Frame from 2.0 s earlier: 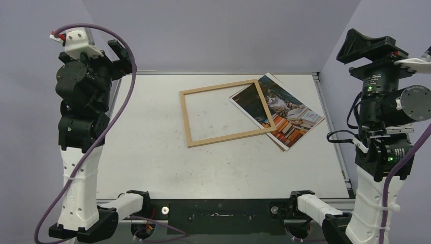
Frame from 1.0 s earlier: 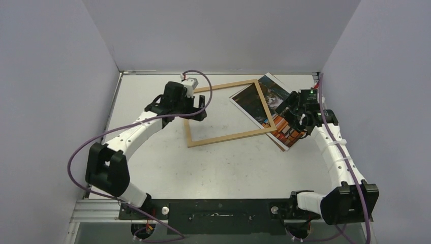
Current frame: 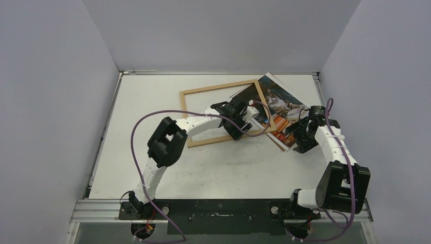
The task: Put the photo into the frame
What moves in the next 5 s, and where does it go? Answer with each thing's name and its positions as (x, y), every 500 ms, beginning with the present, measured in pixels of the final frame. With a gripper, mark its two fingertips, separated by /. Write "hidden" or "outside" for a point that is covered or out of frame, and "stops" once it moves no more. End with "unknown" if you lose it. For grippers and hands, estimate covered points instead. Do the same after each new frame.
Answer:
wooden picture frame: (225, 112) (225, 112) (218, 114) (215, 113) (214, 111) (209, 109) (205, 106) (199, 103) (199, 100) stops
robot's left gripper: (233, 130)/(240, 138) (234, 133)/(240, 140) (237, 134)/(238, 137) (238, 124)/(240, 127) (236, 114)/(239, 116) (229, 103)/(232, 103) (222, 93)/(225, 92) (214, 84)/(217, 82) (209, 72)/(211, 69) (207, 73)/(209, 70) (194, 74)/(200, 62)
robot's right gripper: (286, 135)/(294, 149) (285, 139)/(292, 151) (285, 138)/(293, 151) (279, 130)/(288, 146) (258, 108)/(266, 123) (242, 93)/(246, 107) (232, 84)/(233, 98) (237, 73)/(239, 87) (210, 88)/(216, 100) (197, 95)/(199, 101) (194, 96)/(196, 99)

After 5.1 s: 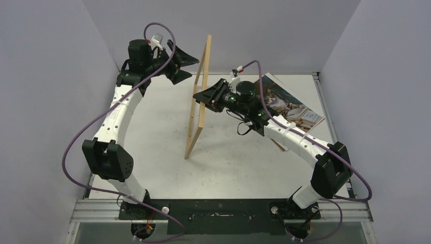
wooden picture frame: (198, 100) (207, 104) (205, 117) (198, 130) (197, 133) (197, 133) (197, 133) (196, 133) (193, 132) (190, 130) (189, 129)
robot's left gripper: (191, 73)/(198, 60) (165, 81)/(176, 67) (137, 91)/(155, 78) (113, 88)/(135, 75) (119, 91)/(141, 78) (131, 106)/(151, 95) (150, 141)/(166, 130) (155, 144)/(170, 132) (155, 135)/(169, 125) (144, 118)/(158, 107) (157, 105)/(172, 96)
robot's right gripper: (194, 96)/(196, 99) (196, 103)/(200, 105) (178, 134)/(183, 134) (171, 160)/(176, 158) (161, 159)/(174, 155) (196, 117)/(213, 119) (225, 126)/(241, 128) (227, 139)/(245, 140) (216, 143)/(234, 143) (227, 128)/(244, 130) (275, 119)/(292, 127)

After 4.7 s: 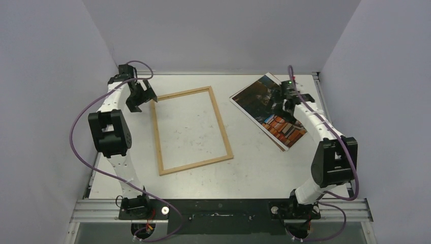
photo of cat and books: (277, 111) (277, 111) (277, 111) (277, 111) (277, 111) (276, 109) (270, 106) (267, 108) (269, 112) stops
robot's left gripper: (142, 111)/(157, 101) (182, 100)/(196, 93) (209, 102)/(221, 95) (225, 106)/(237, 101) (232, 111)/(244, 106) (232, 112)/(244, 106) (232, 111)/(244, 106) (233, 112)/(245, 106) (241, 110)/(252, 105) (256, 116)/(266, 113) (250, 127)/(260, 126)
robot's right gripper: (268, 112)/(285, 121) (271, 124)/(287, 132) (253, 123)/(270, 131) (281, 122)/(296, 135) (290, 136)/(298, 147) (288, 136)/(292, 142) (280, 131)/(284, 137) (277, 127)/(285, 136) (302, 122)/(313, 132) (307, 112)/(322, 122) (303, 102)/(318, 109)

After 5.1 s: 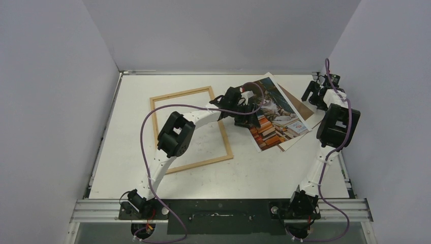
photo of cat and books: (271, 112) (266, 113) (263, 113) stops
white mat with brown backing board: (277, 112) (277, 112) (272, 114) (267, 115) stops
robot's left gripper: (249, 127)/(259, 127) (241, 125)/(252, 126) (230, 119)/(242, 120) (231, 118)/(242, 119) (238, 120)/(247, 120) (247, 122)/(252, 121) (253, 126)/(258, 125) (248, 125)/(255, 125) (245, 123)/(252, 124) stops
robot's right gripper: (303, 101)/(318, 108) (302, 101)/(317, 108) (295, 118)/(308, 127) (292, 136)/(299, 144) (296, 137)/(305, 146) (276, 131)/(286, 139) (288, 133)/(299, 142) (299, 137)/(309, 146) (298, 141)/(308, 152) (298, 133)/(305, 144) (298, 134)/(306, 145)

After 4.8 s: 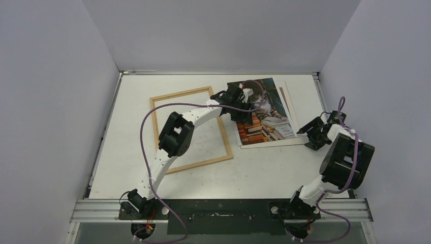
photo of cat and books: (261, 111) (261, 111) (261, 110) (260, 110) (259, 109) (261, 108) (274, 108) (284, 110) (284, 111) stops
clear plastic sheet: hidden hidden hidden hidden (263, 109) (266, 108) (279, 108) (288, 109) (291, 111) stops
robot's left gripper: (244, 123)/(252, 124) (244, 123)/(252, 124) (244, 123)/(252, 124) (243, 122)/(251, 124) (243, 122)/(251, 124) (243, 122)/(252, 124) (228, 118)/(241, 119) (225, 110)/(242, 111) (222, 96)/(240, 97) (234, 84)/(248, 102) (267, 85)/(278, 107)
robot's right gripper: (298, 134)/(306, 145) (299, 134)/(307, 145) (298, 132)/(306, 141) (297, 127)/(302, 136) (296, 123)/(299, 129) (300, 122)/(301, 123) (319, 111)/(320, 112) (338, 98)/(339, 100) (353, 80)/(354, 81) (328, 76)/(329, 78) (320, 78)/(321, 80)

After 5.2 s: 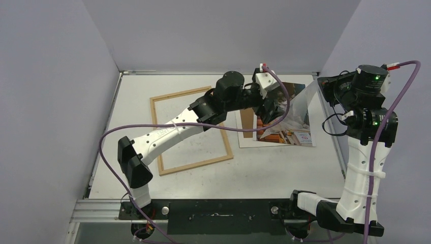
clear plastic sheet: (291, 111) (290, 111) (288, 112) (283, 112) (261, 106) (227, 94) (244, 104) (246, 103) (248, 105) (245, 97) (235, 99)
robot's left gripper: (274, 89)/(285, 111) (279, 94)/(292, 109) (288, 110)/(293, 115) (285, 112)/(286, 113) (264, 100)/(265, 101) (218, 80)/(218, 82) (208, 85)/(208, 87) (208, 78)/(209, 80) (208, 76)/(208, 78) (189, 60)/(206, 80) (144, 51)/(170, 60)
robot's right gripper: (319, 79)/(320, 81) (319, 80)/(319, 82) (318, 82)/(318, 84) (315, 72)/(317, 90) (307, 46)/(321, 59) (284, 75)/(304, 63) (272, 88)/(287, 68) (266, 107)/(270, 94) (265, 104)/(265, 102) (264, 93)/(264, 92) (253, 77)/(254, 77)

